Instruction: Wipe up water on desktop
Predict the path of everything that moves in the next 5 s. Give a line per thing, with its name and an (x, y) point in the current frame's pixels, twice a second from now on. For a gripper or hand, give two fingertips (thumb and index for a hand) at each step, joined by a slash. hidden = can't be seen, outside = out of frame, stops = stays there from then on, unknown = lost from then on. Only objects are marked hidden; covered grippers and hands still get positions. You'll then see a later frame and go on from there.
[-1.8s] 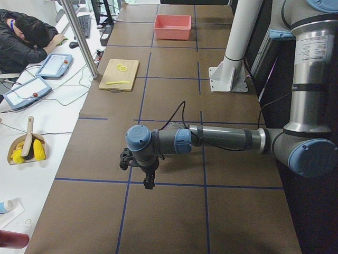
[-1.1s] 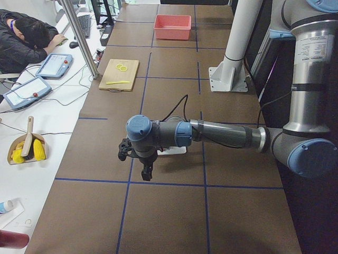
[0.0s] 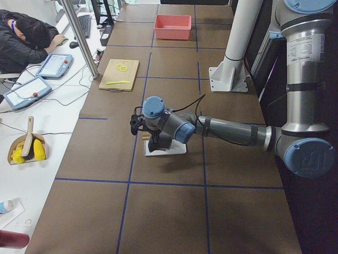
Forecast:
robot's left gripper: (156, 144)/(156, 128) (160, 141)/(160, 125) (159, 144)/(160, 129) (159, 145)/(159, 131) (159, 145)/(159, 132) (159, 144)/(160, 132) (159, 144)/(160, 133) (160, 142)/(160, 134) (160, 141)/(161, 135) (160, 140)/(160, 137) (160, 138)/(161, 137)

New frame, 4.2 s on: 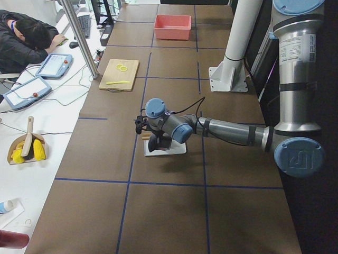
dark grey cloth: (160, 142) (160, 141) (159, 139) (154, 134) (150, 120) (147, 101) (144, 82) (147, 75) (150, 69) hidden hidden
robot's left gripper: (160, 140)/(161, 136) (160, 139)/(160, 138) (160, 135)/(160, 135) (153, 129)/(153, 129) (149, 118)/(149, 118) (138, 88)/(138, 88) (143, 74)/(143, 74) (147, 64)/(146, 64) (150, 62)/(149, 61) (150, 55)/(150, 55) (148, 51)/(148, 51)
robot's right gripper: outside outside outside outside outside outside (153, 5)/(151, 3) (154, 17)/(150, 15) (159, 29)/(155, 25) (166, 41)/(161, 36) (174, 50)/(168, 44)

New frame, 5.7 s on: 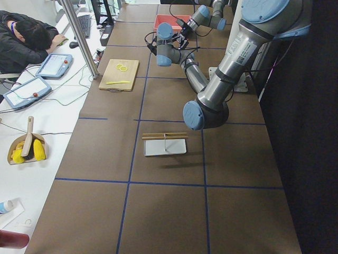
dark grey cloth: hidden hidden hidden hidden hidden hidden hidden hidden (169, 49) (167, 47) (163, 44)
person's hand: (63, 36)/(68, 39) (63, 36)/(68, 39) (63, 36)/(68, 39) (63, 36)/(68, 39) (63, 36)/(68, 39) (63, 36)/(67, 38) (62, 36)/(66, 38) (59, 37)/(64, 38) (55, 38)/(59, 41) (48, 42)/(52, 44) (41, 47)/(44, 48)
robot's left gripper: (164, 47)/(163, 46) (167, 47)/(167, 46) (167, 47)/(167, 46) (168, 46)/(167, 46) (168, 47)/(168, 46) (169, 47)/(168, 46) (173, 50)/(165, 41) (173, 50)/(165, 40) (163, 54)/(155, 42) (145, 66)/(139, 50) (126, 90)/(124, 71)
robot's right gripper: (175, 52)/(169, 46) (176, 53)/(170, 46) (176, 53)/(170, 47) (175, 53)/(171, 48) (173, 51)/(172, 51) (172, 51)/(172, 51) (172, 51)/(172, 51) (172, 51)/(172, 51) (172, 51)/(172, 50) (171, 50)/(170, 50) (167, 44)/(167, 43)

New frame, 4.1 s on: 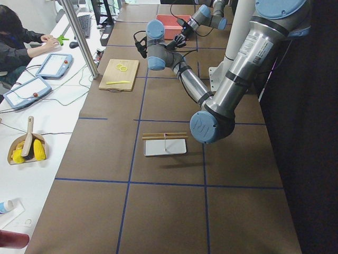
dark grey cloth: (169, 49) (166, 46) (163, 43) (162, 43) (165, 44) (167, 46) (169, 51) (170, 54) (171, 56) (172, 59) (163, 52)
person's hand: (54, 39)/(59, 41) (47, 43)/(51, 45) (39, 48)/(42, 49) (35, 50)/(38, 51) outside outside outside outside outside outside outside
robot's left gripper: (160, 56)/(152, 43) (141, 70)/(136, 53) (122, 97)/(120, 78) (112, 123)/(114, 106) (124, 139)/(126, 123) (131, 143)/(133, 127) (132, 144)/(133, 128) (136, 151)/(137, 136) (147, 170)/(148, 153) (151, 172)/(152, 155) (151, 170)/(152, 153)
robot's right gripper: (172, 51)/(171, 50) (170, 49)/(170, 49) (166, 43)/(166, 42) (165, 40)/(165, 40) (167, 38)/(167, 37) (170, 41)/(170, 41) (171, 49)/(171, 49) (173, 54)/(173, 54) (176, 57)/(175, 57) (173, 56)/(173, 56) (164, 50)/(163, 50)

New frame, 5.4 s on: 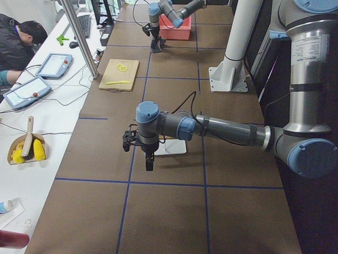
dark grey cloth: (157, 46) (165, 51) (173, 57) (179, 62) (180, 63) (171, 55) (163, 47) (164, 29) (169, 19) (172, 14) (171, 25)
robot's right gripper: (157, 42)/(157, 42) (159, 44)/(159, 44) (170, 54)/(170, 54) (182, 62)/(182, 62) (183, 64)/(183, 63) (172, 58)/(172, 57) (163, 43)/(163, 43) (166, 19)/(166, 18) (173, 8)/(173, 7) (173, 10)/(173, 9) (173, 12)/(172, 10)

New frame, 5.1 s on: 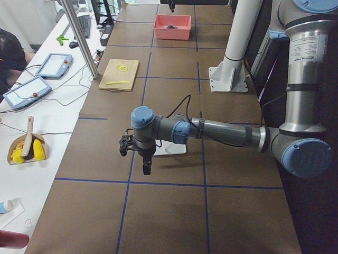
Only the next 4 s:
robot's left gripper: (148, 173)/(150, 157) (149, 175)/(150, 159) (150, 182)/(152, 164) (148, 191)/(149, 172) stops
robot's right gripper: (173, 12)/(172, 10) (172, 8)/(170, 3) (167, 5)/(165, 1) (166, 4)/(164, 1) (168, 5)/(168, 2) (168, 3)/(168, 0) (166, 0)/outside stops

